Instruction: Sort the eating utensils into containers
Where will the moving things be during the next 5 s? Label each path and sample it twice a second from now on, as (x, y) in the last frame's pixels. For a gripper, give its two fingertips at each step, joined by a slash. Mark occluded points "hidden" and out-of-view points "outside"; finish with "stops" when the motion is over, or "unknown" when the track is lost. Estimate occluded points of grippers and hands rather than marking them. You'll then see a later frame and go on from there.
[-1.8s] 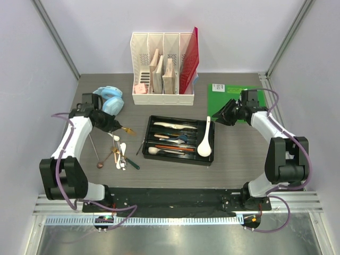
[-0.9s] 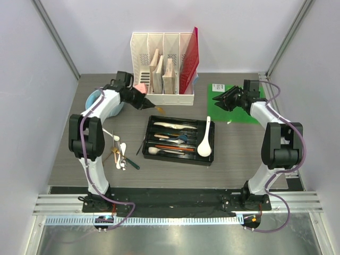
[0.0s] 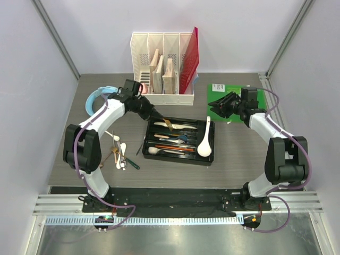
gold fork: (160, 116) (162, 118) (166, 120) (170, 115) (177, 124) (176, 121) (174, 117) (173, 113) (175, 123) (174, 125) (173, 125)
robot's left gripper: (162, 117)/(162, 117) (164, 120)/(164, 120) (168, 120)/(168, 120) (174, 117)/(174, 117) (182, 125)/(182, 125) (184, 117)/(184, 117) (178, 118)/(178, 118) (178, 113)/(178, 113) (177, 122)/(177, 122) (176, 126)/(176, 125) (177, 121)/(178, 119)
robot's right gripper: (209, 104)/(211, 109) (206, 107)/(208, 111) (206, 107)/(209, 111) (204, 110)/(206, 114) (214, 113)/(216, 118) (215, 123)/(217, 127) (215, 123)/(217, 128) (215, 124)/(217, 128) (214, 126)/(216, 131) stops

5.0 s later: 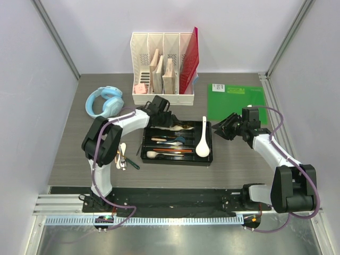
green-handled gold fork: (125, 158) (125, 158) (125, 158) (125, 158) (125, 158) (125, 158) (124, 153) (122, 148) (122, 140) (139, 120) hidden
robot's left gripper: (177, 123)/(177, 121) (140, 124)/(142, 120) (122, 161)/(126, 156) (111, 159)/(115, 153) (112, 157)/(116, 151) (114, 156)/(118, 150) (118, 155)/(121, 151) (119, 152)/(119, 152) (117, 133)/(117, 133) (143, 114)/(143, 114) (169, 106)/(169, 106)
robot's right gripper: (212, 127)/(215, 131) (212, 126)/(215, 130) (209, 124)/(212, 128) (208, 123)/(210, 126) (207, 123)/(210, 127) (207, 122)/(210, 126) (207, 122)/(210, 126) (207, 125)/(210, 129) (207, 126)/(210, 130) (206, 126)/(209, 130) (207, 133)/(209, 137)

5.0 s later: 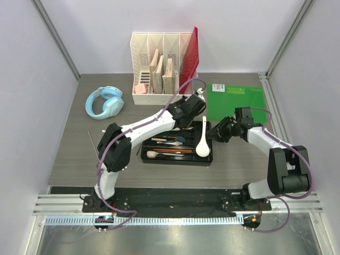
copper-and-silver chopstick: hidden hidden hidden hidden (118, 144) (118, 144) (118, 144) (119, 144) (120, 144) (118, 143) (133, 143)
robot's left gripper: (169, 106)/(169, 106) (170, 124)/(170, 124) (170, 125)/(170, 126) (167, 117)/(170, 121) (131, 106)/(137, 105) (104, 151)/(111, 146) (114, 145)/(120, 141) (116, 147)/(120, 144) (122, 145)/(122, 145) (118, 142)/(118, 142) (122, 135)/(122, 135)
robot's right gripper: (207, 133)/(209, 137) (211, 140)/(213, 144) (211, 139)/(213, 143) (211, 139)/(213, 143) (211, 137)/(213, 141) (201, 129)/(204, 132) (199, 133)/(202, 137) stops

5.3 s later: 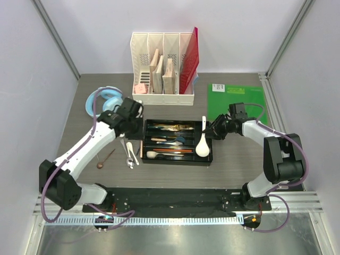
copper-and-silver chopstick: (142, 142) hidden hidden hidden hidden hidden hidden hidden (169, 149) stops
robot's left gripper: (142, 138)/(142, 138) (138, 127)/(138, 127) (164, 136)/(164, 136) (163, 148)/(163, 148) (168, 146)/(168, 146) (168, 147)/(168, 147) (167, 146)/(167, 147) (168, 144)/(169, 147) (166, 140)/(169, 146) (126, 115)/(136, 115) (108, 145)/(117, 140)

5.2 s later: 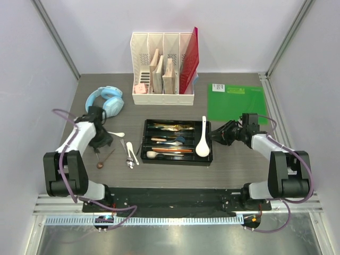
thin silver chopstick: (93, 146) (93, 146) (92, 146) (95, 142) (99, 147) (106, 147) (126, 141) (143, 135) hidden hidden hidden
robot's left gripper: (100, 151)/(108, 145) (90, 156)/(98, 149) (91, 147)/(96, 143) (95, 142)/(95, 141) (99, 143)/(99, 143) (99, 144)/(99, 144) (126, 123)/(126, 123) (154, 128)/(154, 128) (170, 136)/(170, 136) (171, 148)/(171, 148) (171, 149)/(171, 149)

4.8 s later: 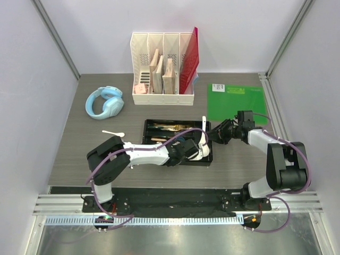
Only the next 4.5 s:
robot's left gripper: (171, 150)/(171, 150) (172, 146)/(172, 146) (173, 145)/(173, 145) (172, 143)/(172, 145) (171, 142)/(172, 146) (168, 130)/(173, 136) (115, 130)/(126, 126) (106, 168)/(113, 158) (106, 173)/(109, 162) (105, 170)/(108, 160)

